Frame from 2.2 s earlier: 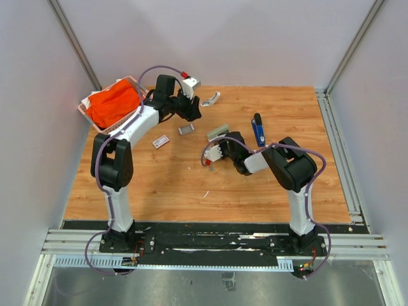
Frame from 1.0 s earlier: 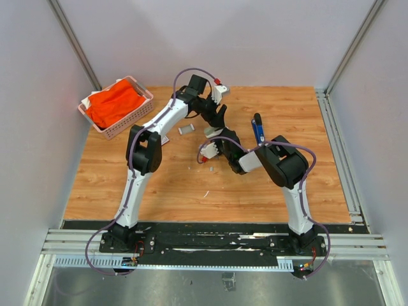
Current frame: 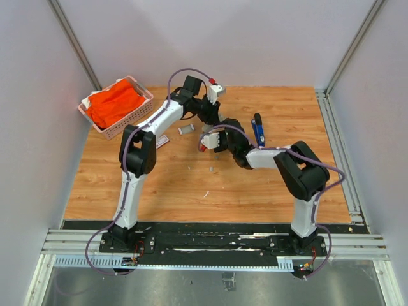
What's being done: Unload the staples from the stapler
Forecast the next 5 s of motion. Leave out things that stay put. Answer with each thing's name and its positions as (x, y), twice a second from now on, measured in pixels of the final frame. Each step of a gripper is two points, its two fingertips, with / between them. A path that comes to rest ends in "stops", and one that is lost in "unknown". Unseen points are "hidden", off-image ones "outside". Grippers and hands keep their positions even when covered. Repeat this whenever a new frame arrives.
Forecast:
robot's left gripper: (217, 120)/(220, 123) (212, 115)/(215, 119) (213, 114)/(216, 118) (216, 114)/(218, 119) (216, 116)/(217, 121) (215, 117)/(217, 122) (214, 117)/(217, 123) (216, 110)/(222, 126) (220, 115)/(225, 127) (223, 118)/(224, 122) (214, 102)/(216, 107)
robot's right gripper: (227, 134)/(227, 119) (233, 122)/(240, 113) (226, 120)/(229, 121) (222, 123)/(224, 124) (221, 121)/(223, 123) (222, 122)/(223, 123) (222, 122)/(223, 123) (226, 123)/(227, 124) (227, 126)/(228, 126) (228, 123)/(229, 123) (228, 109)/(229, 109)

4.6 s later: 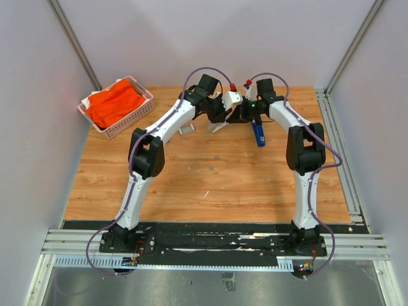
grey-green and white stapler: (218, 124) (218, 117) (217, 111) (212, 109) (202, 106) (208, 115) (212, 120) (214, 123) (215, 125) (213, 125) (211, 125)
robot's left gripper: (223, 117)/(224, 121) (213, 102)/(216, 106) (211, 102)/(214, 106) (210, 100)/(214, 104) (202, 100)/(204, 105) (211, 112)/(212, 117) (214, 114)/(216, 119) (215, 114)/(216, 119) (214, 112)/(215, 116) (211, 111)/(213, 115) (205, 112)/(207, 116)
robot's right gripper: (228, 121)/(229, 122) (228, 108)/(229, 109) (229, 109)/(230, 110) (230, 110)/(232, 111) (232, 110)/(236, 111) (226, 105)/(235, 104) (220, 112)/(228, 111) (223, 118)/(232, 116) (225, 123)/(235, 118) stops

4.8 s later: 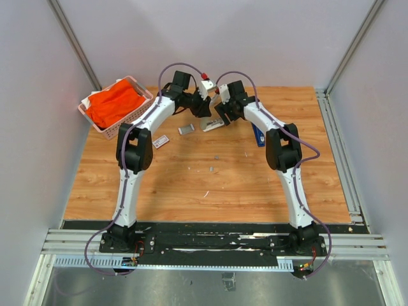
robot's left gripper: (208, 111)/(210, 115) (204, 112)/(207, 116) (208, 118)/(209, 123) (215, 118)/(216, 123) (215, 120)/(216, 125) (213, 118)/(214, 122) (211, 116)/(212, 120) (213, 118)/(214, 123) stops
robot's right gripper: (225, 123)/(236, 115) (222, 126)/(233, 118) (226, 121)/(228, 114) (222, 122)/(222, 118) (223, 128)/(223, 126) (221, 133)/(221, 130) (221, 134)/(220, 129) (221, 131)/(221, 127) (215, 117)/(216, 114) (216, 121)/(218, 120) (215, 123)/(217, 122)

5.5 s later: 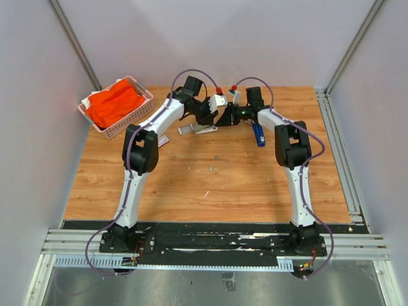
robot's left gripper: (213, 119)/(214, 124) (209, 118)/(211, 123) (210, 116)/(212, 121) (213, 117)/(214, 121) (214, 112)/(216, 117) (211, 114)/(213, 118) (202, 115)/(204, 120) (192, 121)/(195, 125) stops
robot's right gripper: (215, 126)/(217, 125) (212, 124)/(213, 125) (210, 118)/(211, 119) (214, 124)/(215, 125) (221, 124)/(222, 124) (219, 123)/(220, 123) (219, 123)/(219, 123) (219, 123)/(220, 123) (218, 123)/(219, 122) (216, 123)/(219, 122) (213, 124)/(217, 122)

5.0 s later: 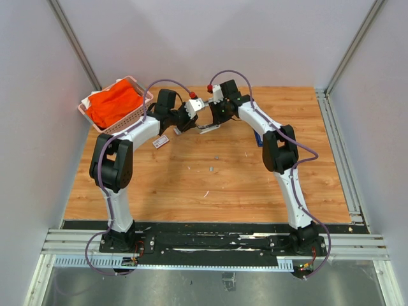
robot's left gripper: (192, 120)/(195, 125) (192, 120)/(195, 125) (192, 119)/(195, 124) (193, 118)/(195, 123) (193, 118)/(195, 123) (191, 117)/(195, 124) (188, 117)/(194, 128) (182, 119)/(192, 136) (165, 119)/(178, 138) (150, 144)/(166, 161) (149, 147)/(165, 165)
robot's right gripper: (213, 124)/(217, 122) (207, 127)/(216, 122) (208, 126)/(217, 121) (209, 125)/(219, 120) (210, 122)/(220, 116) (210, 123)/(221, 117) (210, 123)/(222, 117) (212, 120)/(224, 113) (235, 108)/(249, 101) (253, 121)/(267, 115) (254, 122)/(264, 117)

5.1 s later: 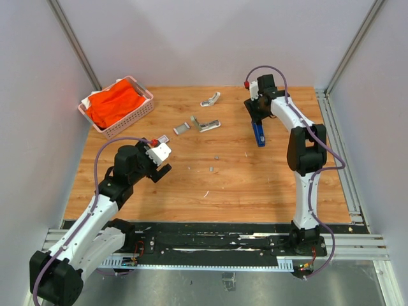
blue and black stapler: (258, 130) (260, 129) (260, 129) (260, 129) (260, 130) (253, 142) (247, 155) (239, 166) (242, 165) (242, 165) (240, 169)
robot's left gripper: (149, 148)/(165, 165) (149, 147)/(165, 165) (149, 147)/(165, 165) (149, 148)/(165, 165) (149, 148)/(165, 165) (161, 146)/(174, 165) (191, 135)/(199, 158) (212, 148)/(216, 169) (208, 152)/(214, 172) (204, 151)/(211, 171) (216, 142)/(222, 164)
robot's right gripper: (254, 121)/(264, 116) (256, 121)/(261, 118) (256, 121)/(261, 118) (254, 123)/(261, 119) (254, 123)/(259, 120) (252, 130)/(256, 127) (245, 149)/(248, 144) (237, 166)/(237, 160) (240, 163)/(240, 157) (244, 160)/(245, 154) (240, 166)/(241, 160)

